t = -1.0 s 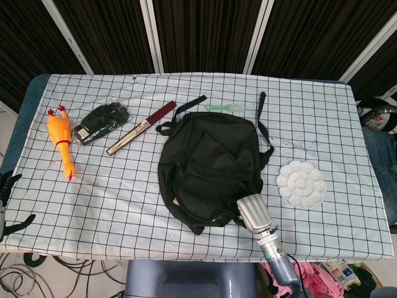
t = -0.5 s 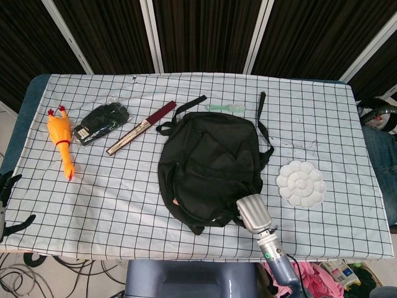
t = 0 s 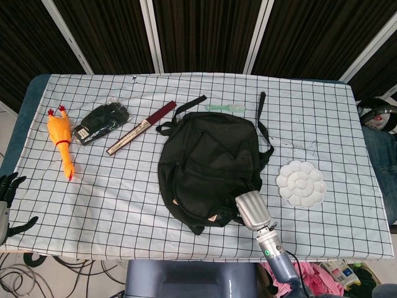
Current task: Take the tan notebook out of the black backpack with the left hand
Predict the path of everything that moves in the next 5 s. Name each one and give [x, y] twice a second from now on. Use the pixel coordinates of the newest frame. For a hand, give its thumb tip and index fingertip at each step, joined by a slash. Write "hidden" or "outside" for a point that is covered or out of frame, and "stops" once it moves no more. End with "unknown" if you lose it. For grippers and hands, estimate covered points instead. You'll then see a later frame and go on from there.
black backpack: [210, 168] [210, 168] [211, 167] [211, 167] [211, 167] [211, 167] [211, 167] [211, 166] [213, 165] [214, 162] [215, 161]
tan spiral notebook: [205, 189] [205, 189] [205, 189] [205, 189] [205, 189] [205, 189] [205, 189] [206, 188] [208, 185] [209, 182] [209, 179]
left robot hand: [37, 218]/[25, 178] [46, 220]/[38, 180] [94, 216]/[101, 180] [145, 211]/[161, 178] [168, 211]/[187, 182] [178, 209]/[197, 186] [184, 207]/[203, 187] [187, 205]/[205, 186] [191, 201]/[206, 186] [194, 195]/[205, 183] [194, 187]/[201, 180]
right robot hand: [232, 212]/[236, 196] [234, 188]/[236, 176] [255, 147]/[253, 136] [258, 137]/[255, 127] [257, 137]/[254, 126] [258, 135]/[255, 125] [260, 134]/[257, 124] [262, 134]/[258, 123] [263, 133]/[260, 122] stops

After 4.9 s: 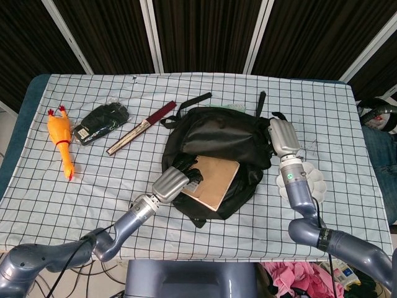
tan spiral notebook: [209, 180] [210, 177] [212, 173] [215, 166] [213, 163] [201, 161] [189, 156] [172, 123] [157, 107] [161, 111] [188, 119]
left robot hand: [194, 188]/[201, 181] [195, 183]/[201, 178] [197, 179]/[202, 173] [201, 173]/[204, 168] [200, 170]/[203, 166] [186, 168]/[189, 163] [171, 162]/[175, 149] [154, 136]/[158, 126] [141, 120]/[142, 111] [148, 121]/[149, 113] [177, 128]/[179, 119]
right robot hand: [265, 133]/[262, 122] [265, 133]/[261, 122] [265, 133]/[261, 122] [267, 132]/[263, 121] [269, 132]/[265, 121] [270, 133]/[266, 122] [269, 136]/[266, 125] [269, 146]/[267, 134] [256, 181]/[255, 163] [272, 192]/[264, 161] [297, 183]/[291, 145]

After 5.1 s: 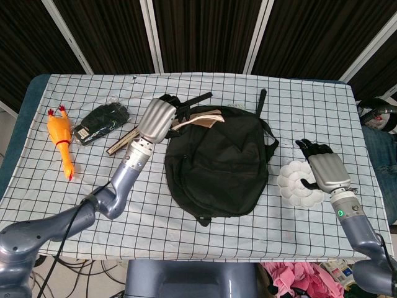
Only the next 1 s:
tan spiral notebook: [195, 121] [208, 150] [199, 173]
left robot hand: [184, 130]/[186, 120] [195, 159]/[198, 151] [168, 189]/[192, 156]

